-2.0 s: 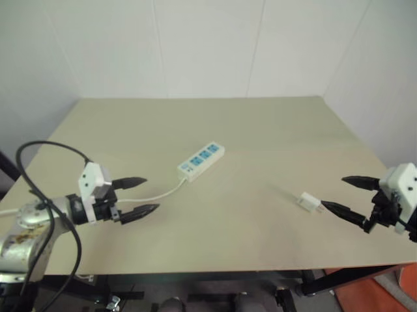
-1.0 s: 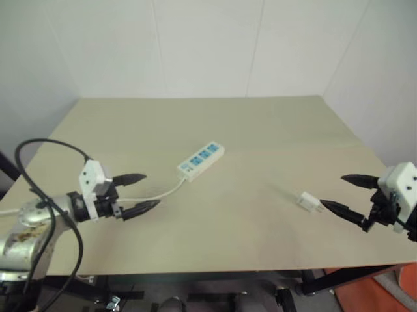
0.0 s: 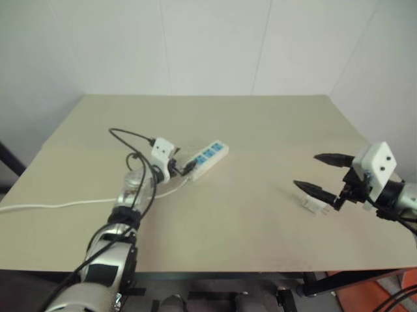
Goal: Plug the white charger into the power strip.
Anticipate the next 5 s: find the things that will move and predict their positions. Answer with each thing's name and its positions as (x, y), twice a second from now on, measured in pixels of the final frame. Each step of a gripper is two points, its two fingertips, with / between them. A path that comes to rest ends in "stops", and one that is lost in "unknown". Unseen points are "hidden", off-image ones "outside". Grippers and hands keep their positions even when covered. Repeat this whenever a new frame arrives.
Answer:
white power strip with blue sockets: (205, 161) (205, 161) (207, 161) (209, 162) (231, 191) (242, 212) (246, 216) (247, 218) (246, 220) (245, 219) (242, 219)
white charger: (315, 204) (315, 204) (315, 205) (315, 205) (315, 205) (314, 203) (315, 205) (315, 204) (314, 204) (302, 196) (272, 178)
left gripper: (180, 148)/(197, 161) (186, 161)/(205, 172) (190, 162)/(207, 173) (192, 163)/(207, 174) (208, 183)/(218, 203) (218, 200)/(225, 224) (221, 203)/(228, 227) (222, 205)/(229, 230) (221, 206)/(228, 231) (220, 206)/(226, 231) (218, 205)/(224, 230)
right gripper: (313, 157)/(293, 181) (312, 155)/(292, 180) (309, 157)/(289, 184) (311, 151)/(291, 178) (315, 150)/(295, 175) (317, 159)/(300, 179) (314, 183)/(300, 200) (311, 190)/(299, 206) (309, 192)/(298, 206) (296, 187)/(287, 199) (266, 171)/(259, 181)

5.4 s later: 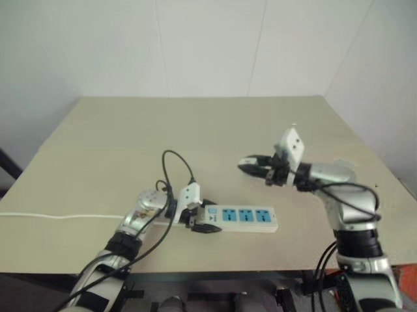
white power strip with blue sockets: (240, 218) (240, 220) (239, 221) (238, 222) (237, 223) (235, 223) (233, 224) (230, 225) (227, 226) stops
white charger: (248, 163) (237, 181) (229, 193) (221, 204) (221, 206) (221, 207) (219, 208) (217, 209) (215, 209) stops
left gripper: (217, 205)/(222, 229) (216, 206)/(221, 231) (215, 208)/(221, 233) (214, 209)/(220, 235) (213, 210)/(219, 236) (212, 210)/(218, 236) (209, 211)/(216, 237) (207, 212)/(213, 238) (204, 214)/(210, 239) stops
right gripper: (242, 159)/(237, 166) (230, 175)/(226, 184) (222, 186)/(219, 196) (213, 196)/(211, 207) (213, 197)/(211, 209) (214, 199)/(212, 211) (212, 200)/(210, 211) (210, 201)/(208, 212) (208, 201)/(206, 212) stops

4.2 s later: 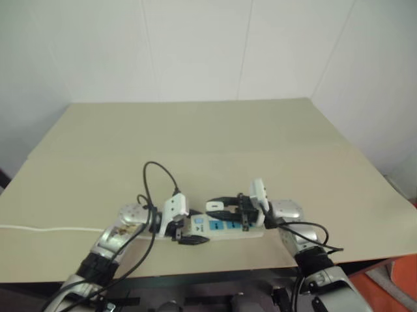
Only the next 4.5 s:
left gripper: (203, 214)/(210, 239) (203, 214)/(209, 240) (202, 214)/(209, 240) (202, 214)/(208, 240) (201, 214)/(208, 240) (200, 214)/(207, 240) (200, 214)/(207, 240) (202, 214)/(208, 240) (201, 213)/(206, 240) (179, 204)/(177, 235)
right gripper: (207, 201)/(205, 213) (207, 203)/(205, 214) (207, 204)/(205, 216) (206, 205)/(205, 217) (206, 206)/(204, 217) (206, 206)/(204, 218) (206, 206)/(204, 218) (209, 204)/(207, 219) (228, 199)/(226, 226) (273, 196)/(269, 223)

